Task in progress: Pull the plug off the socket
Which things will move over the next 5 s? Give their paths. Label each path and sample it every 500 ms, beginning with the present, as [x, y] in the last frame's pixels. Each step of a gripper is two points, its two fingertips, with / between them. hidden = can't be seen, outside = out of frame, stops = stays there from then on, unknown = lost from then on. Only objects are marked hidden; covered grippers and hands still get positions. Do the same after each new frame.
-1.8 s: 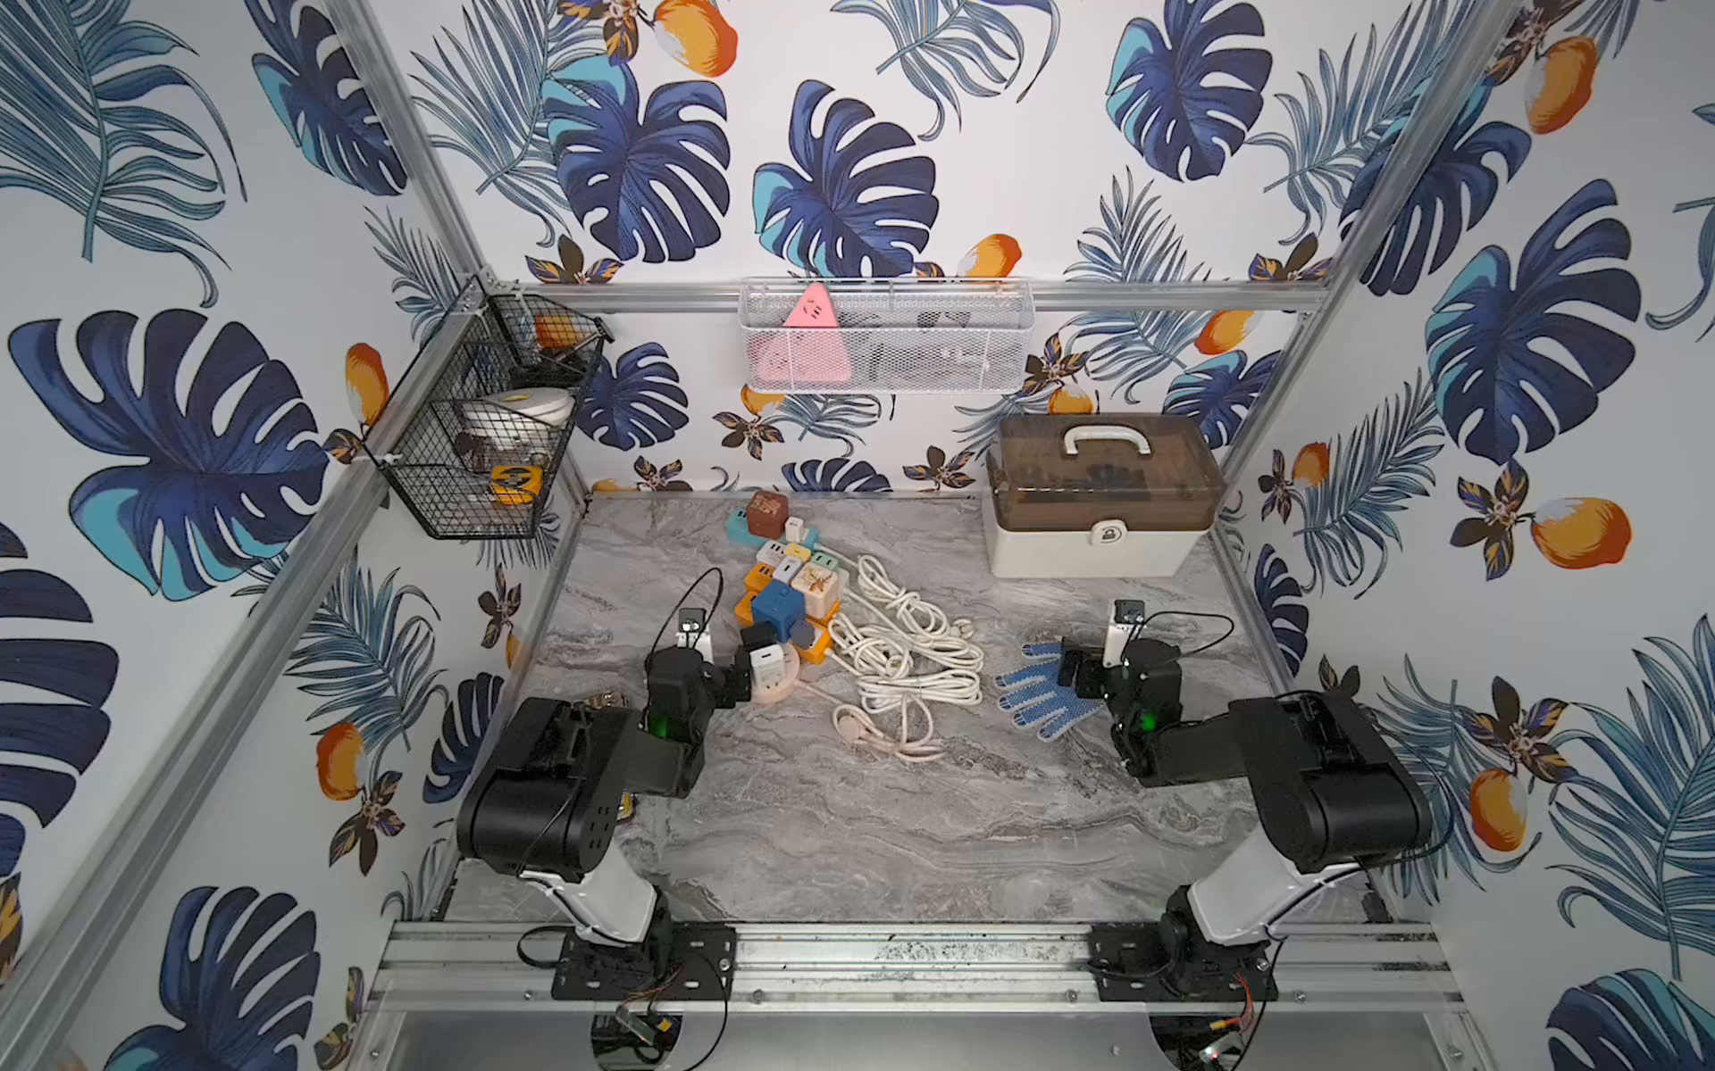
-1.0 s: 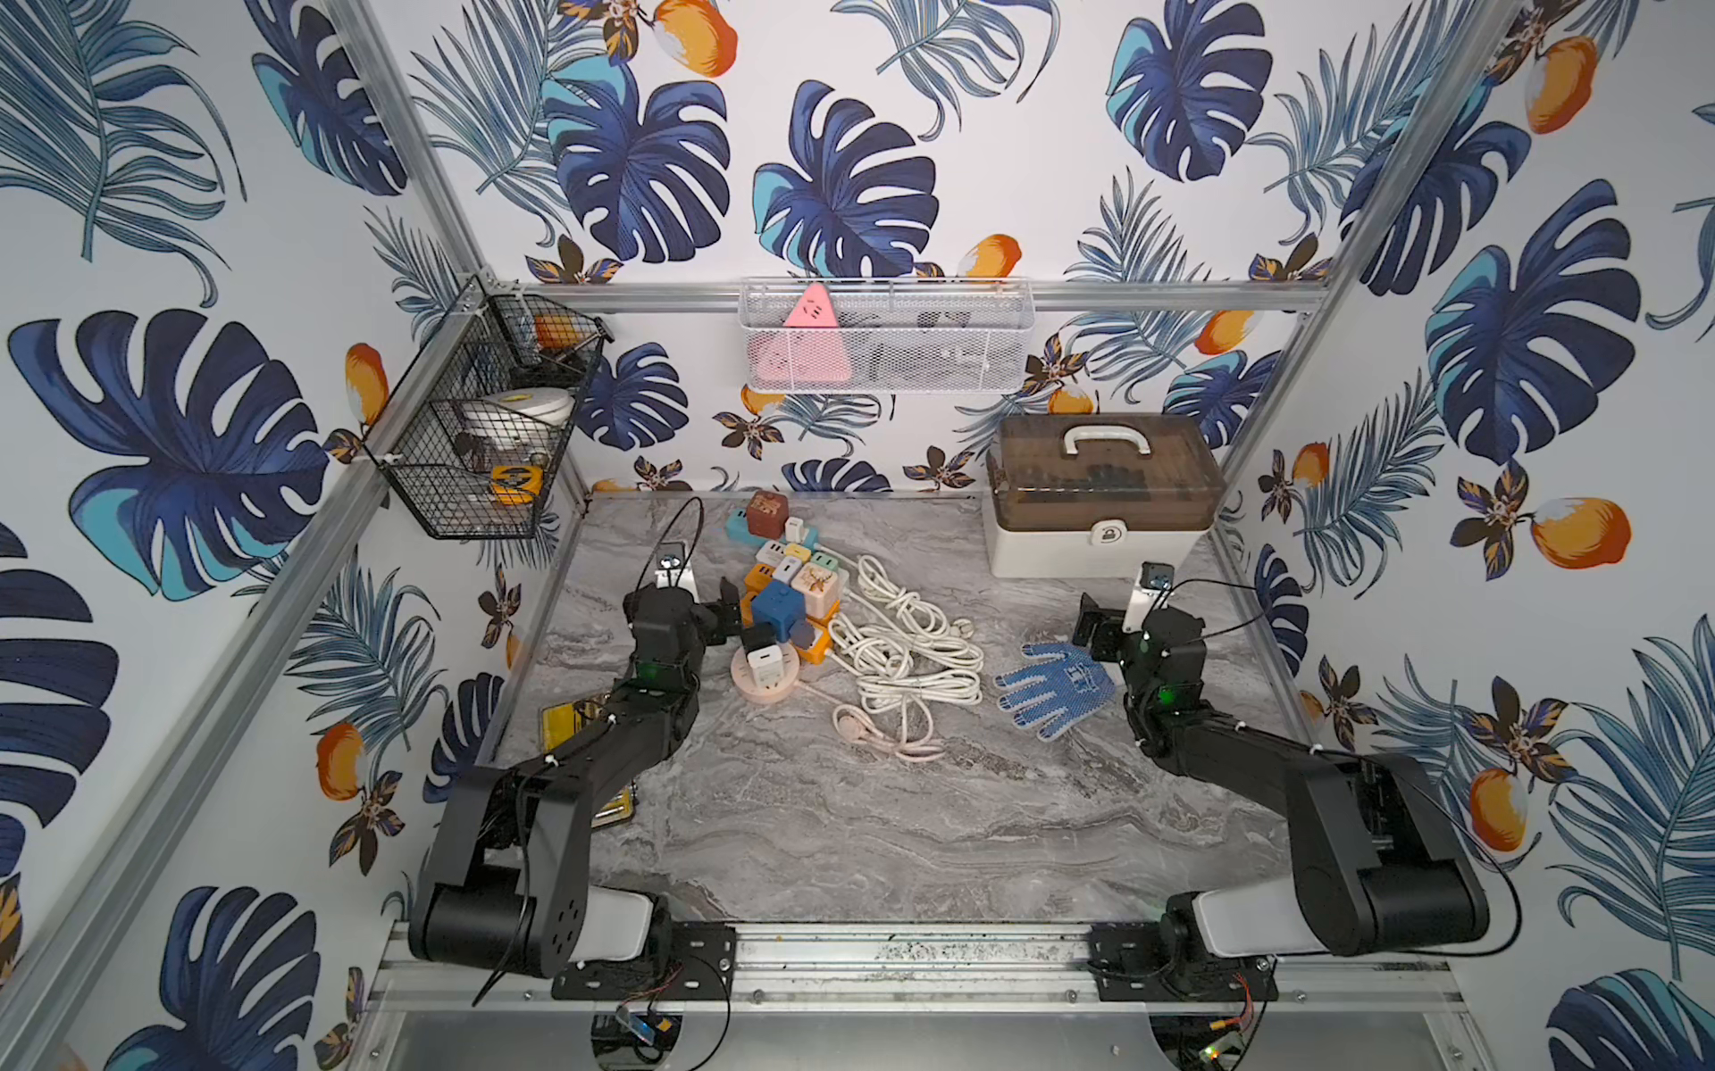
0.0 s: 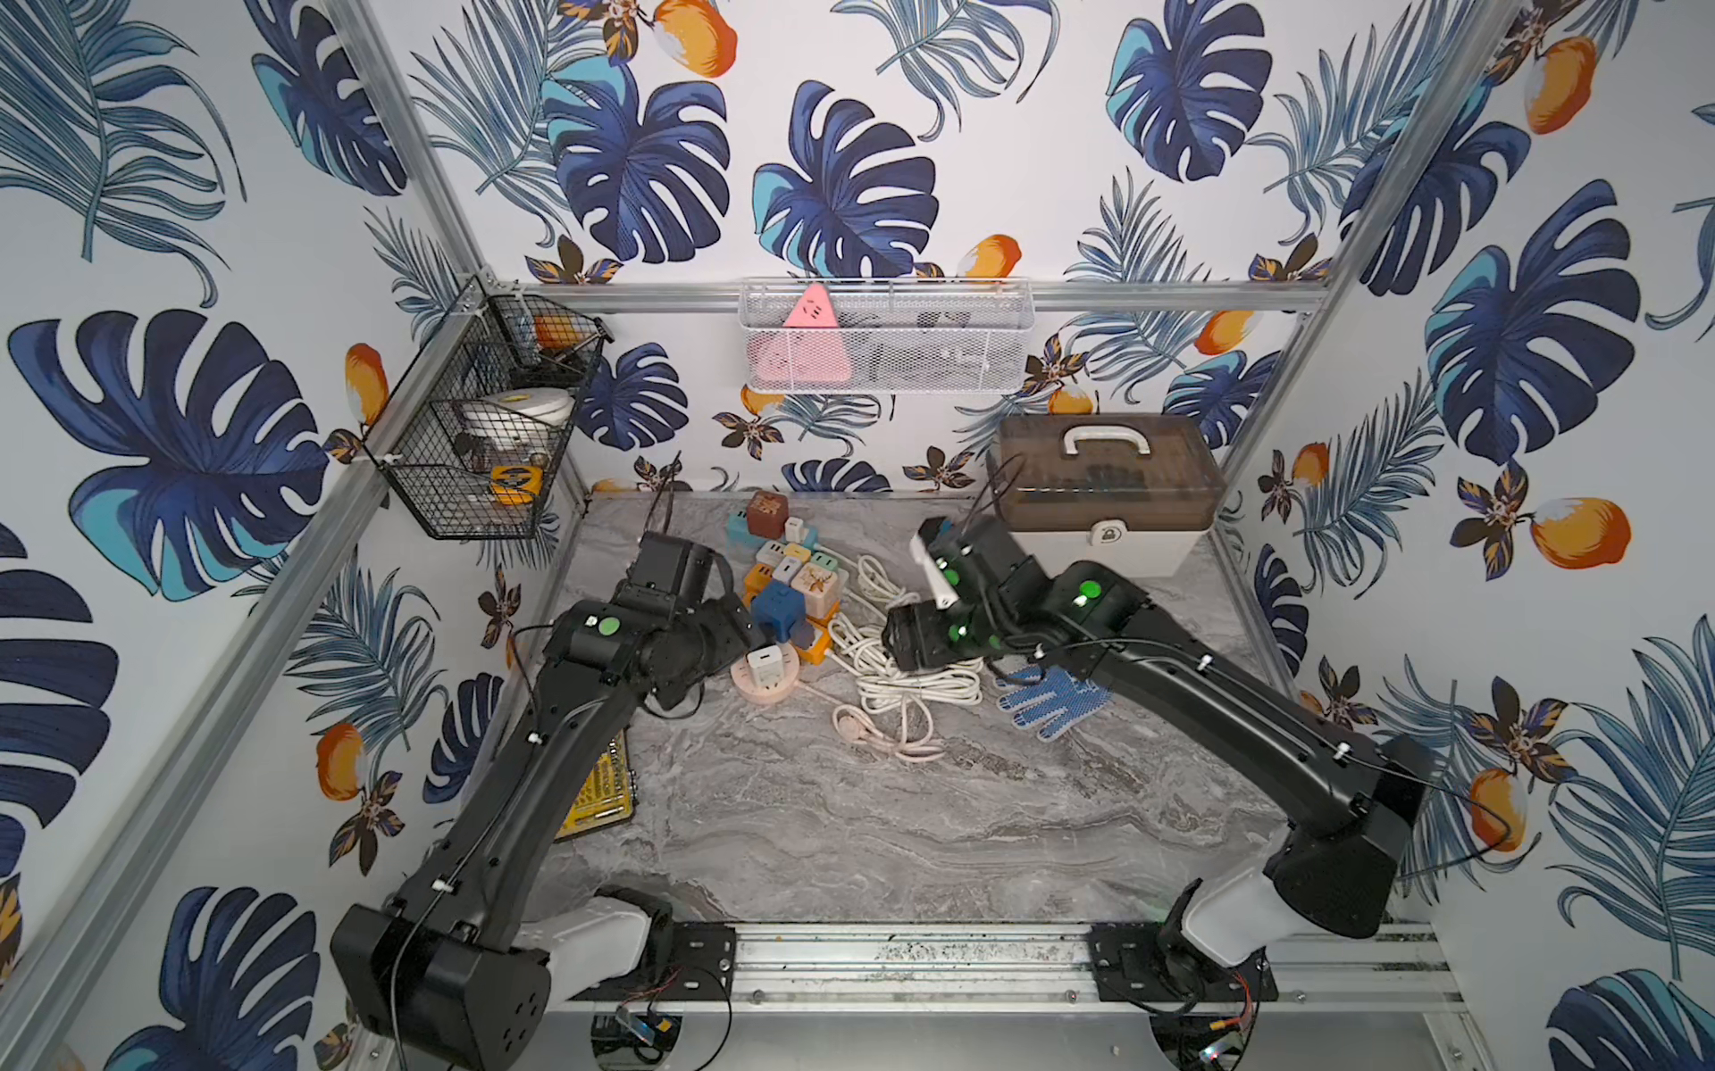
round pink power socket: [764, 675] [764, 675] [764, 675] [764, 675] [765, 675] [773, 682] [803, 731] [807, 771] [800, 785] [799, 783] hidden
robot's left gripper: [694, 671]/[752, 629] [666, 752]/[724, 708] [635, 769]/[691, 720] [635, 777]/[692, 727] [640, 774]/[697, 726] [650, 777]/[704, 731] [696, 797]/[737, 763] [736, 813]/[765, 786] [758, 807]/[783, 778] [765, 809]/[782, 789] [774, 810]/[790, 791]
robot's right gripper: [886, 637]/[946, 624] [808, 750]/[843, 725] [761, 716]/[811, 690] [752, 693]/[800, 674] [749, 680]/[792, 664] [765, 683]/[795, 672] [798, 736]/[827, 721] [812, 786]/[839, 767] [791, 794]/[818, 773] stops

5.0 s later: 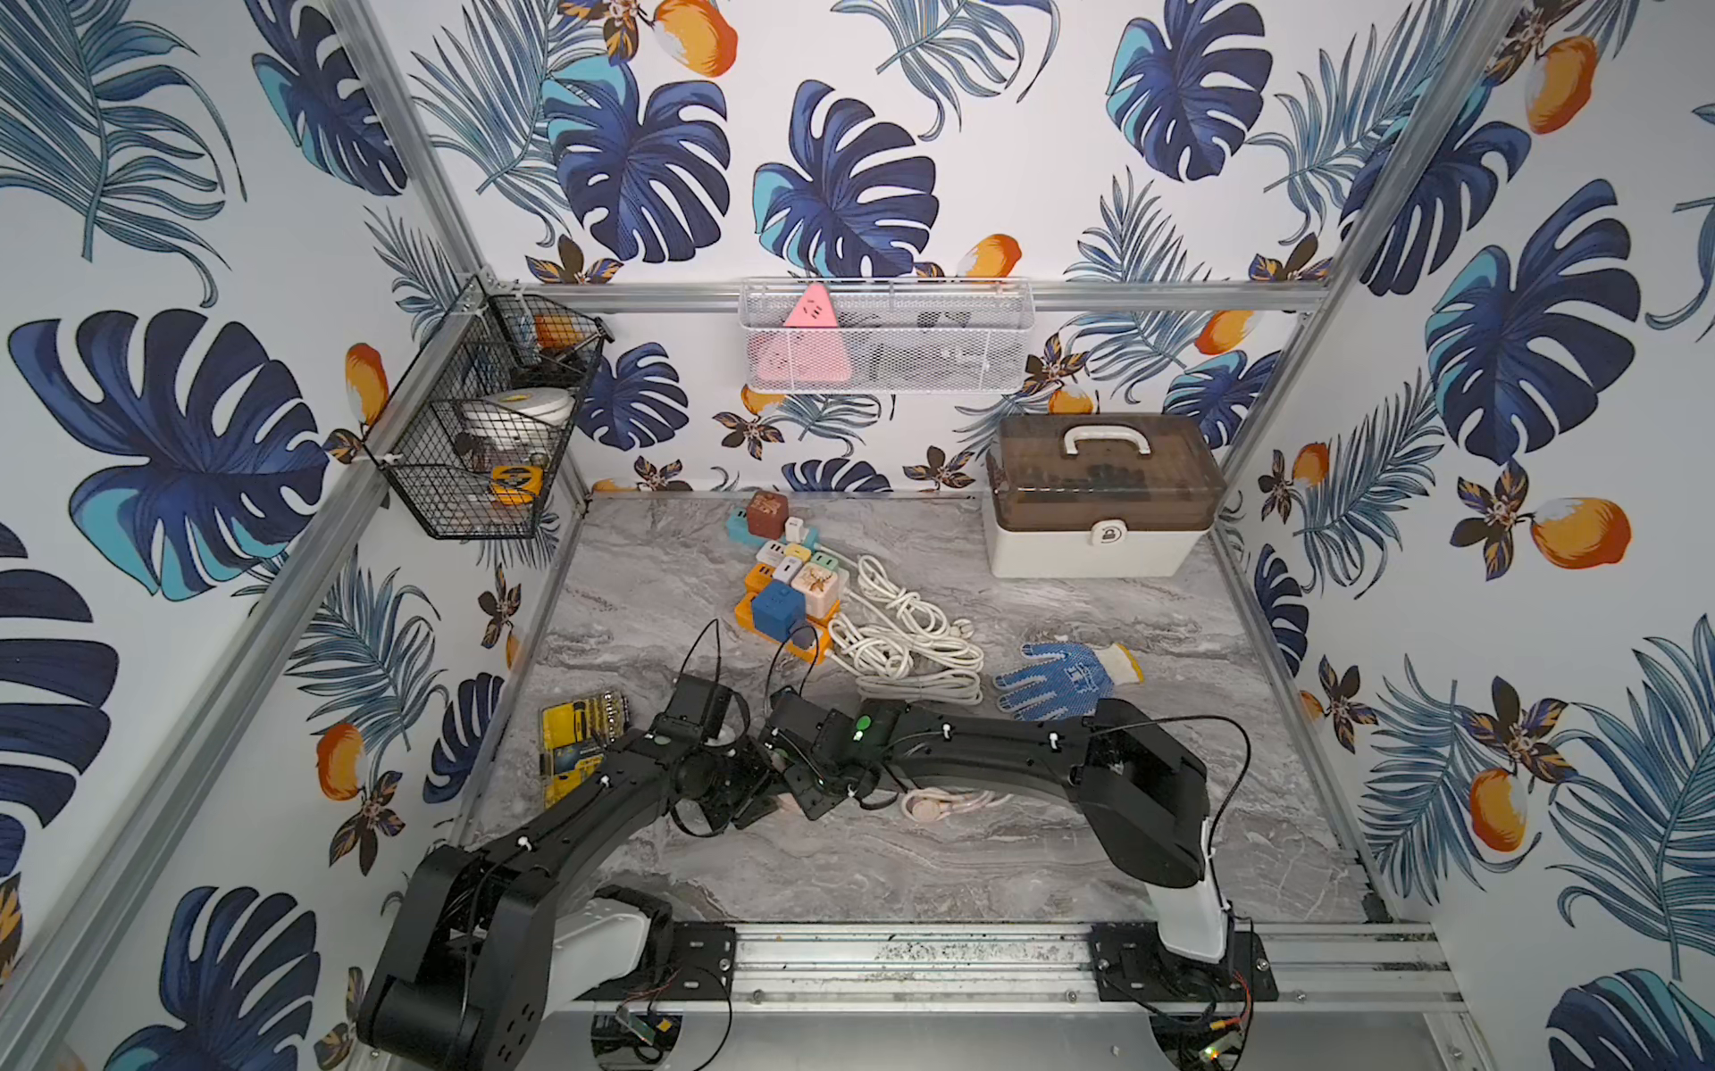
round pink power socket: hidden hidden hidden [809, 771] [811, 756] [808, 740] [801, 733] [797, 731] [793, 738] stops
black rectangular plug adapter: hidden hidden hidden [801, 742] [801, 730] [796, 716] [786, 709] [782, 707] [781, 710] hidden hidden
robot's left gripper: [774, 810]/[790, 791] [781, 808]/[797, 790] [785, 806]/[799, 789] [783, 803]/[798, 787] [781, 797]/[797, 780] [772, 769]/[787, 754] [758, 761]/[773, 748] stops
robot's right gripper: [797, 793]/[825, 772] [804, 793]/[831, 771] [794, 782]/[822, 760] [809, 791]/[838, 771] [819, 878]/[844, 854] [769, 889]/[798, 872] [731, 861]/[761, 858] [732, 841]/[778, 850] [809, 751]/[852, 748] [766, 729]/[820, 708] [758, 729]/[803, 710]

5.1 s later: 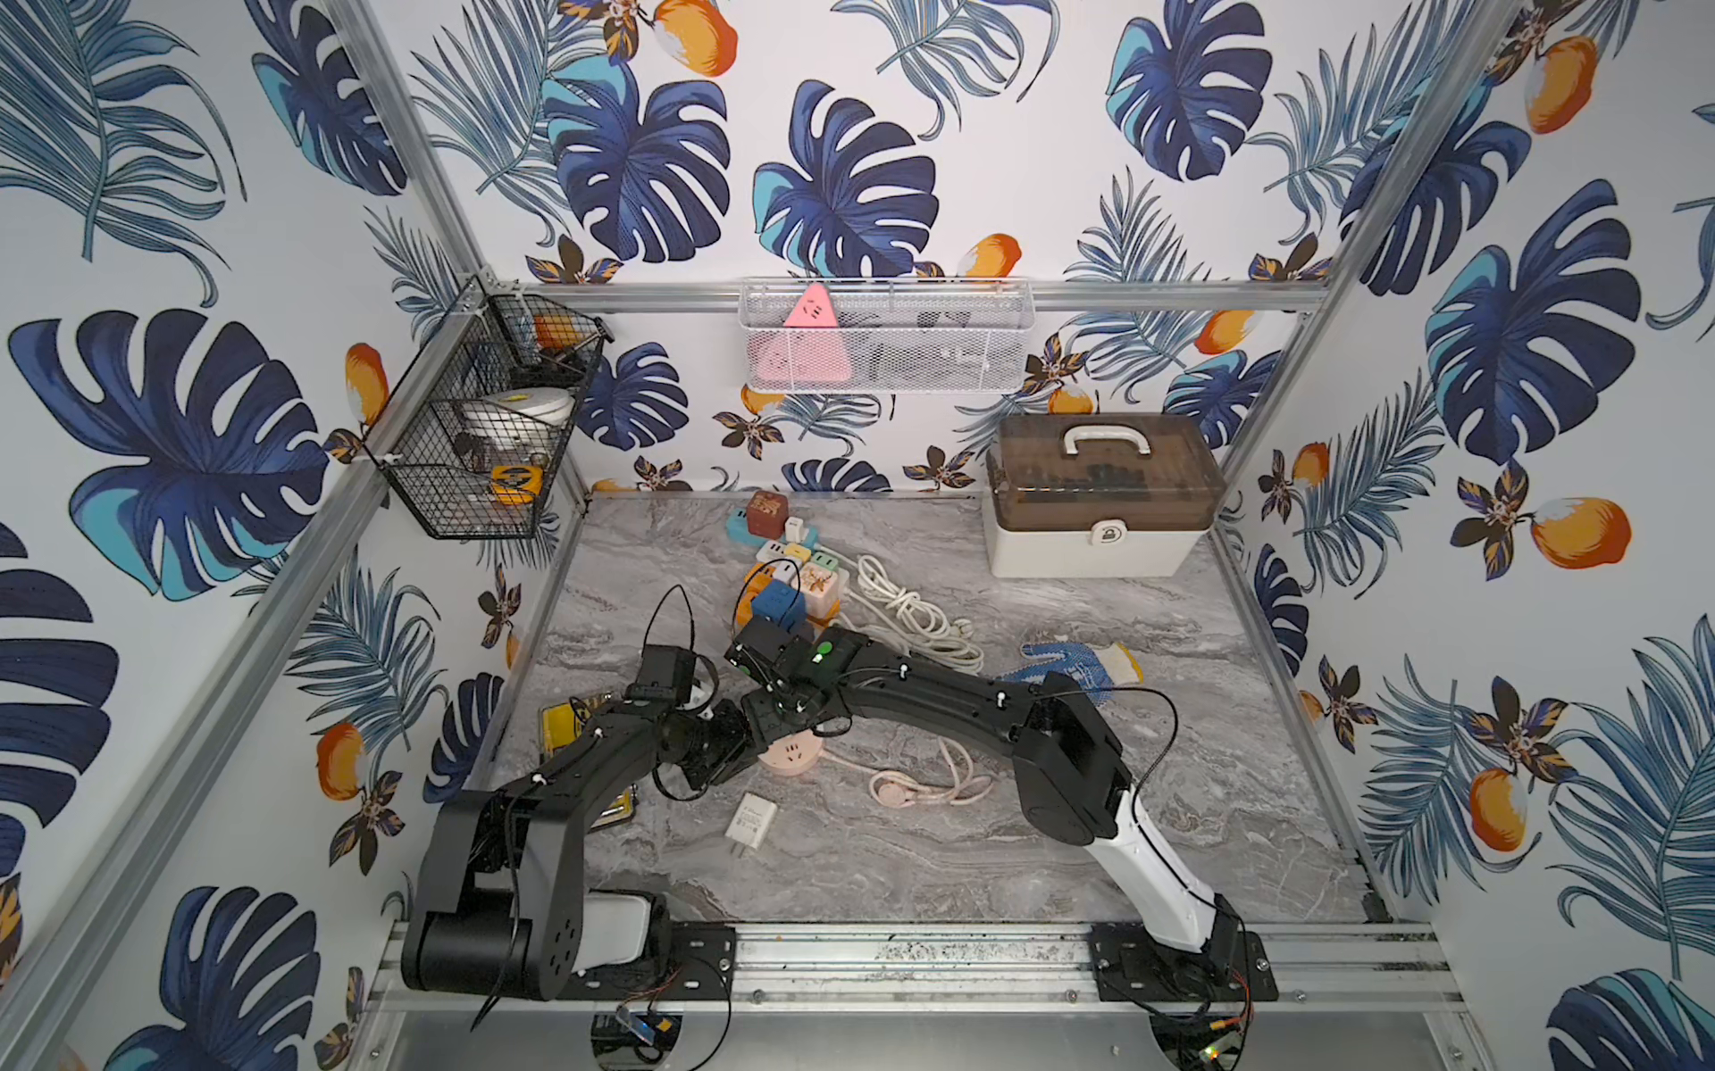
robot's right gripper: [758, 729]/[803, 710] [766, 718]/[801, 704] [768, 715]/[799, 702] [772, 716]/[803, 704] [779, 720]/[809, 707] [788, 725]/[819, 712] [786, 721]/[817, 708] [787, 723]/[819, 710] [799, 703]/[833, 695] [812, 848]/[847, 843] [782, 864]/[818, 864]

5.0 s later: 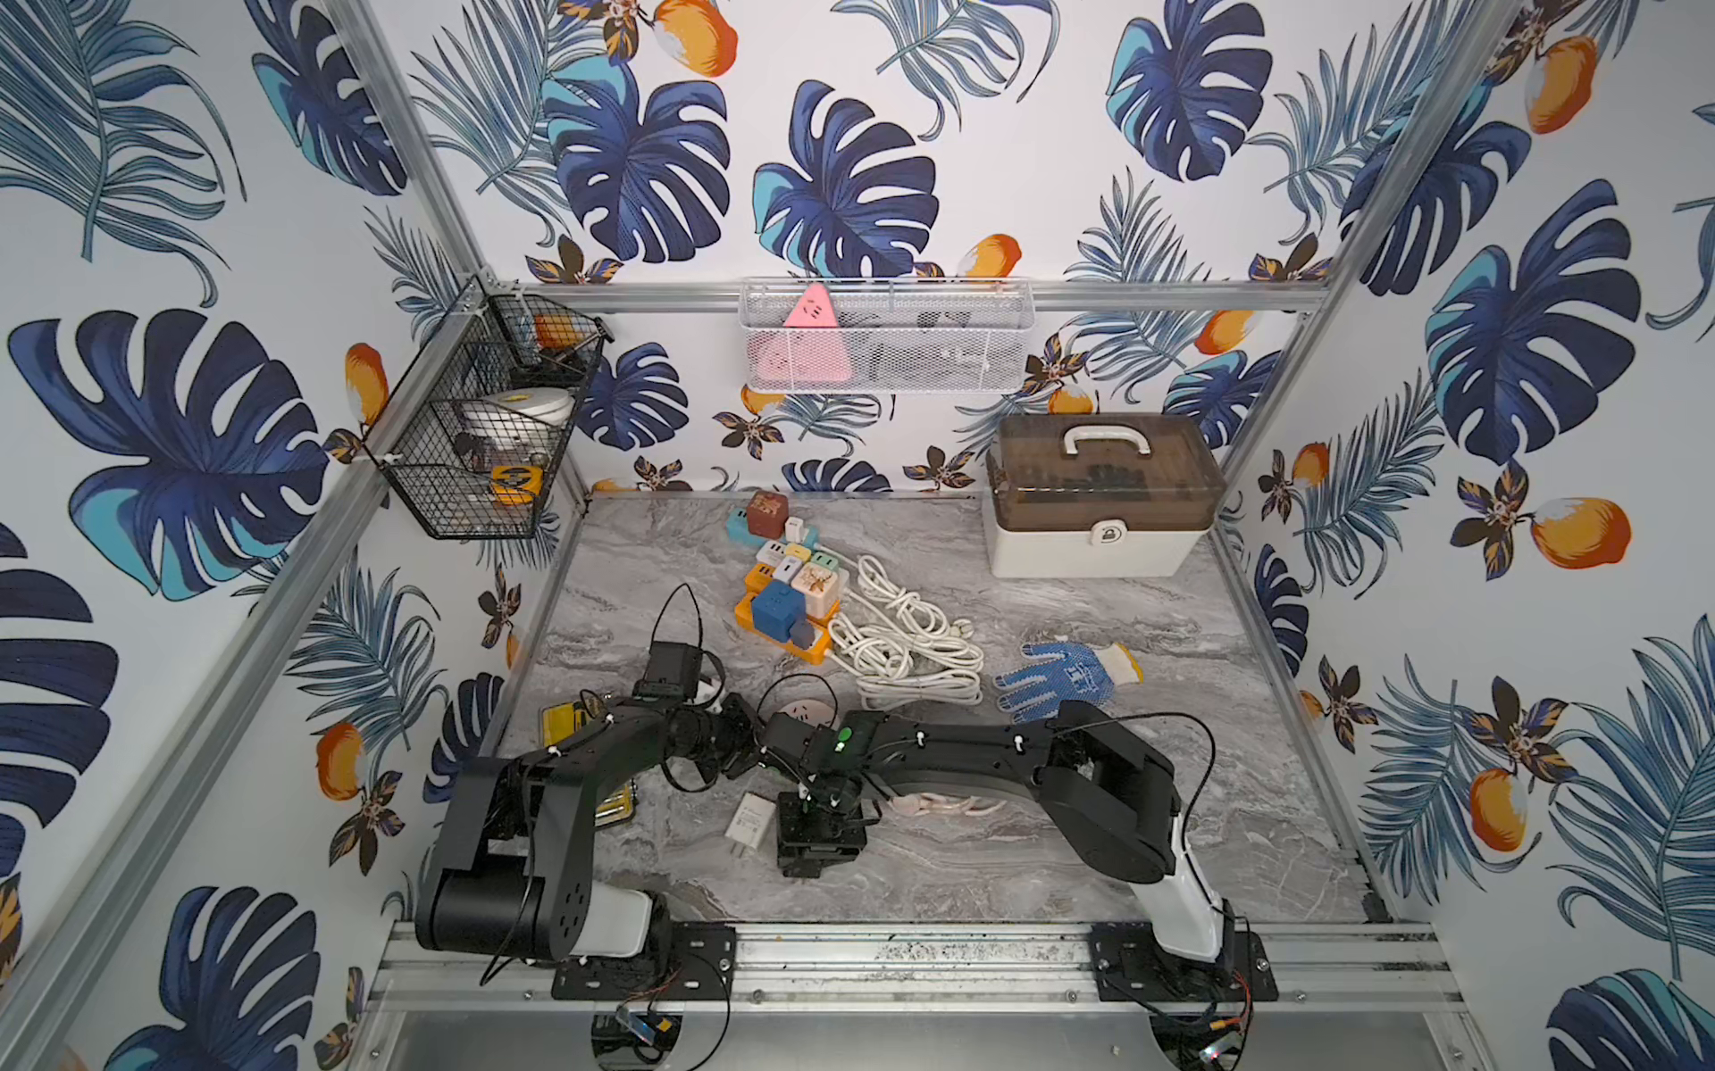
round pink power socket: [804, 739] [804, 739] [804, 739] [802, 741] [827, 738] [875, 743] [897, 742] [900, 742] [900, 742] [900, 742] [927, 766]
robot's left gripper: [767, 752]/[781, 734] [763, 752]/[778, 734] [756, 750]/[780, 721] [758, 746]/[785, 715] [761, 746]/[790, 717] [771, 754]/[802, 725] [775, 756]/[806, 728] [795, 754]/[828, 729] [810, 761]/[846, 750] stops
robot's right gripper: [782, 864]/[818, 864] [774, 848]/[832, 851] [828, 789]/[878, 779] [837, 782]/[874, 753] [886, 781]/[891, 774] [956, 764]/[958, 760] [971, 774]/[991, 748] [984, 769]/[1035, 788] [1005, 789]/[1027, 837] [985, 771]/[1002, 817] [1016, 788]/[1023, 810]

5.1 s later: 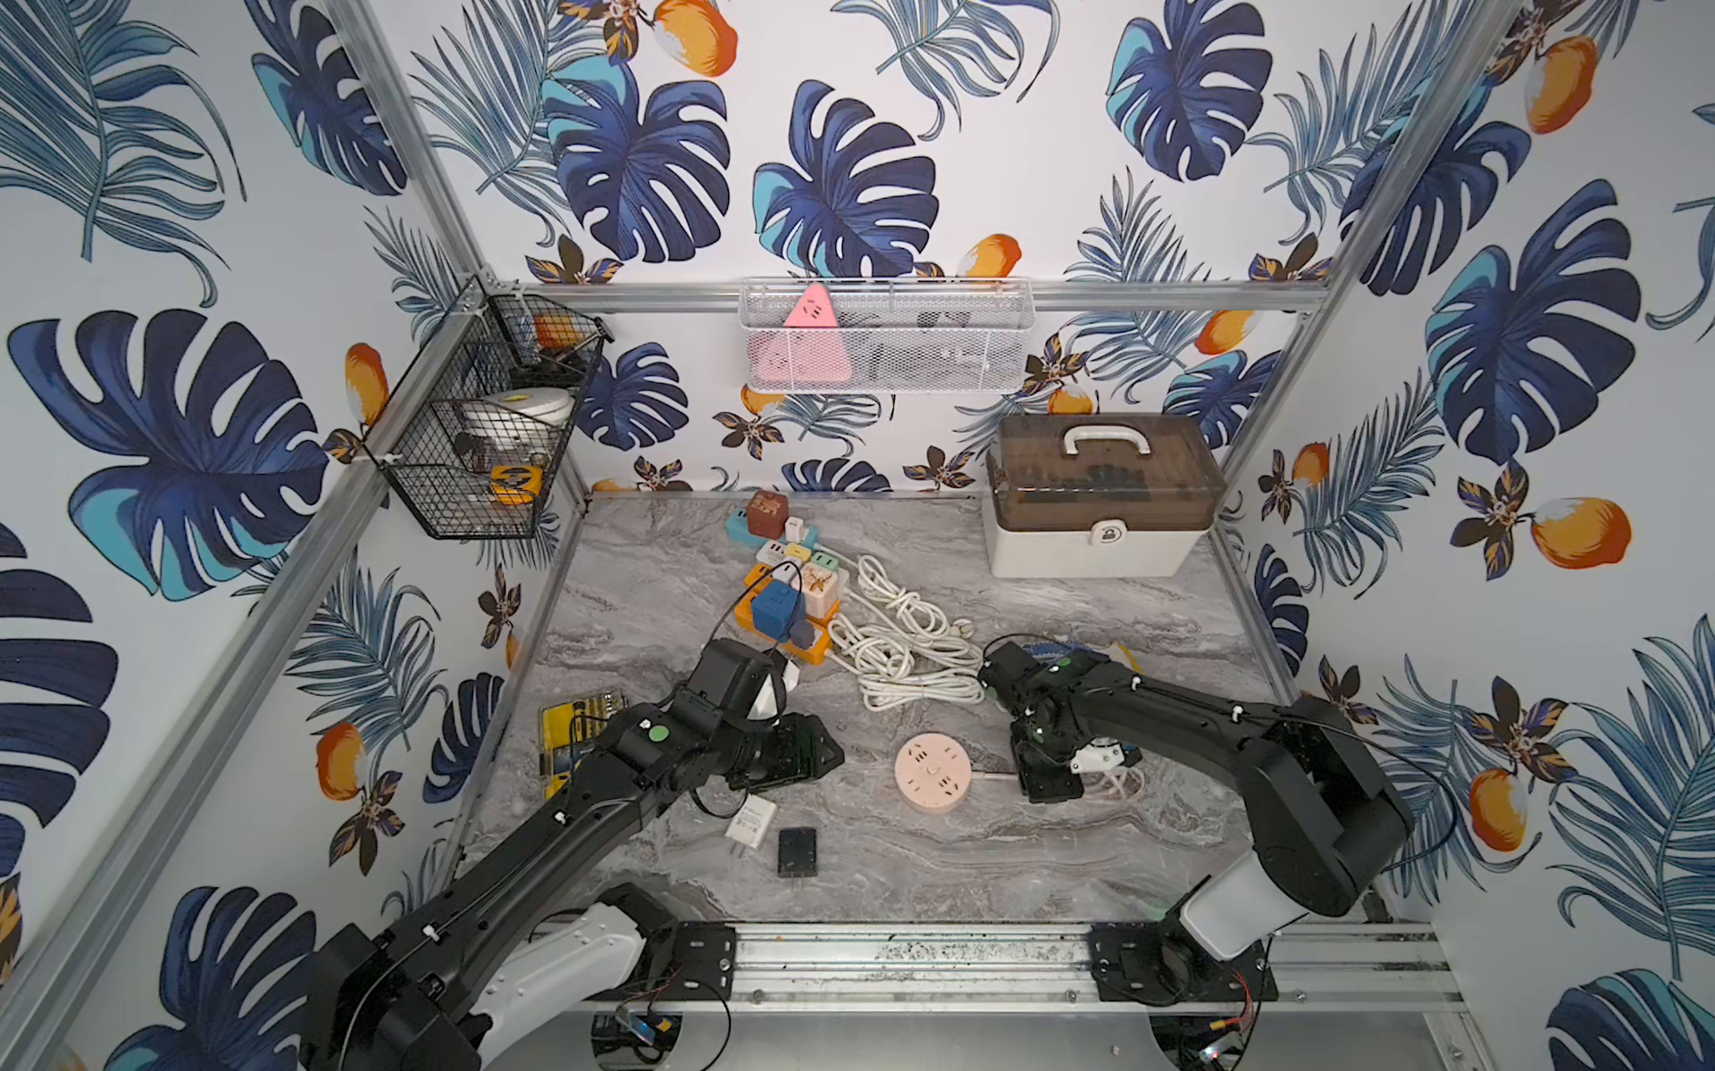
round pink power socket: [932, 771] [1053, 817] [1123, 822] stops
orange power strip with blue cube: [782, 624] [782, 624] [782, 624] [782, 624] [782, 624] [782, 624] [780, 624] [777, 624] [777, 624] [784, 655] [789, 693]
robot's left gripper: [809, 765]/[845, 756] [811, 759]/[847, 750] [813, 752]/[849, 742] [810, 727]/[849, 715] [768, 677]/[805, 652] [729, 649]/[759, 617] [719, 660]/[750, 625] [718, 673]/[750, 638] [718, 678]/[752, 644] [709, 682]/[745, 648] [716, 699]/[751, 664]
robot's right gripper: [1035, 784]/[1039, 798] [1143, 769]/[1151, 776] [1206, 774]/[1215, 780] [1179, 748]/[1221, 776] [971, 664]/[1018, 665] [807, 683]/[844, 664] [789, 663]/[820, 641] [791, 654]/[809, 639] [790, 650]/[803, 638] [795, 679]/[808, 667] [838, 750]/[850, 736]

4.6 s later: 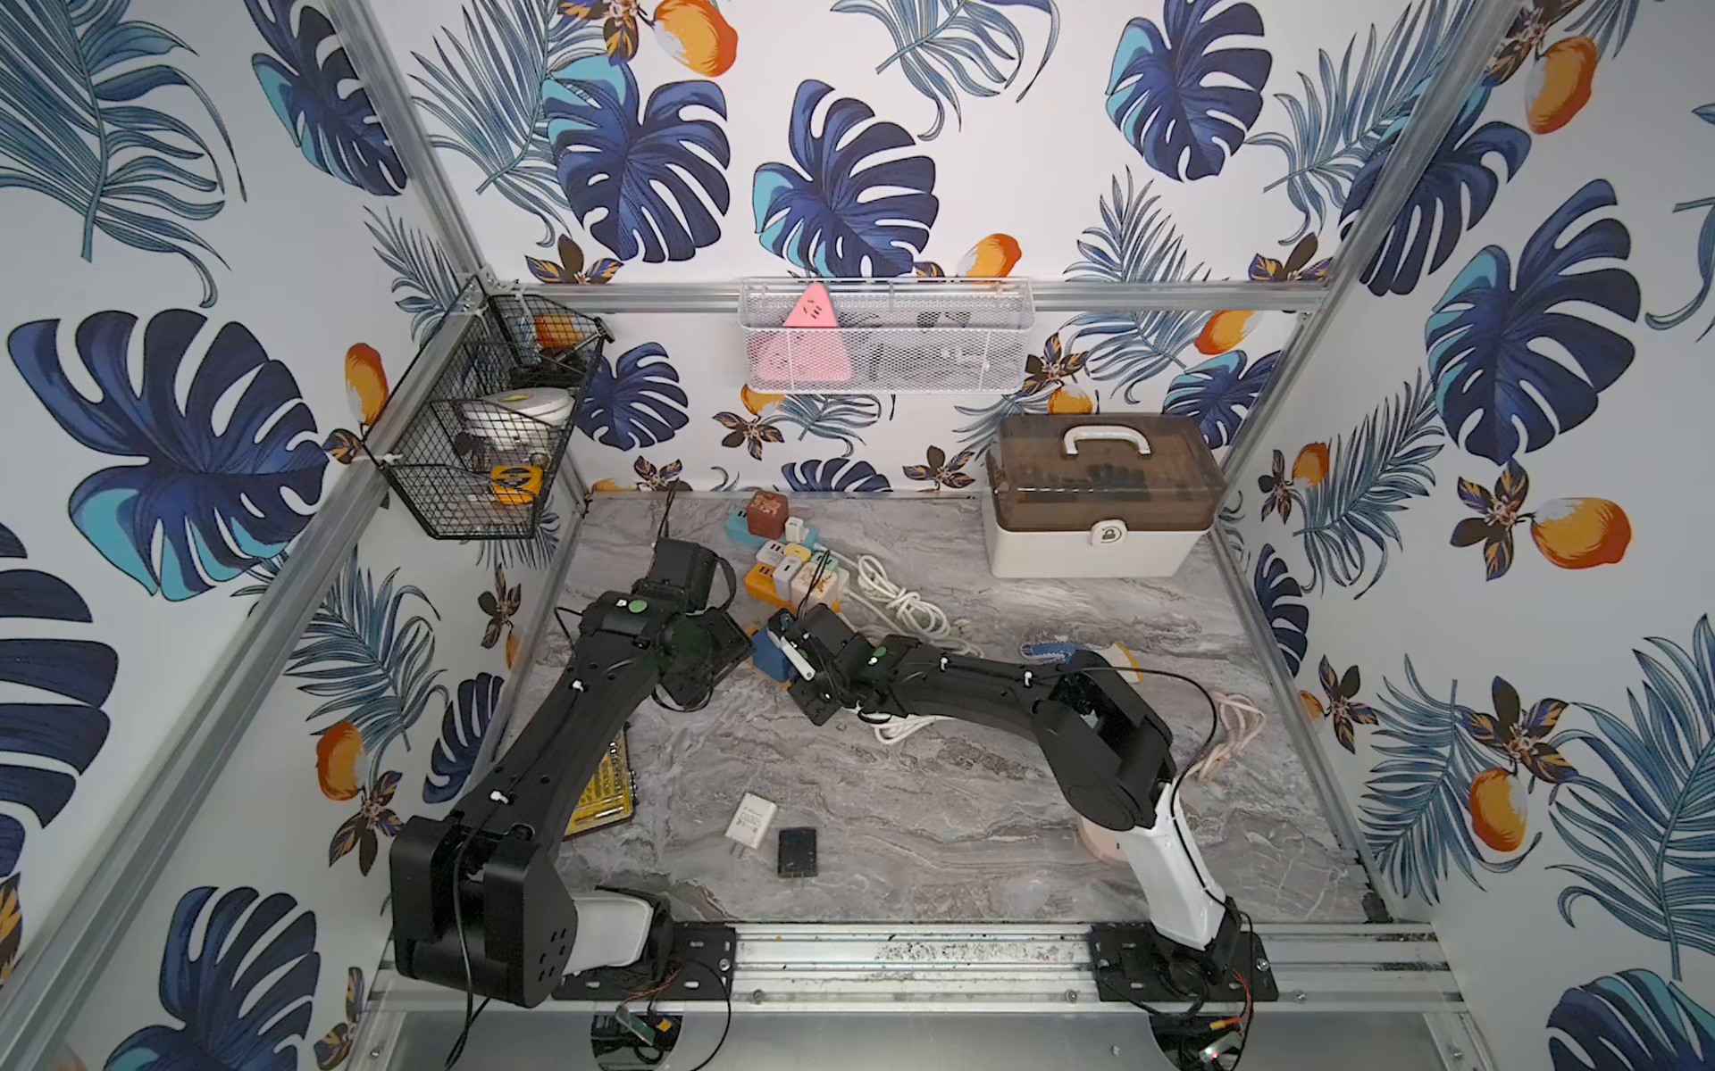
orange power strip with blue cube: [785, 661] [790, 702] [794, 742] [794, 755] [790, 751] [788, 750] [788, 755] [791, 760] stops
robot's left gripper: [709, 682]/[745, 649] [718, 713]/[752, 676] [732, 761]/[758, 713] [749, 774]/[768, 727] [741, 765]/[764, 708] [741, 761]/[764, 703] [749, 764]/[763, 727] stops
robot's right gripper: [801, 690]/[814, 678] [842, 766]/[854, 750] [833, 787]/[843, 769] [828, 785]/[838, 767] [823, 781]/[833, 763] [821, 781]/[831, 763] [814, 790]/[831, 757] [815, 777]/[824, 760] [818, 775]/[827, 756] [822, 771]/[832, 754] [875, 872]/[890, 861]

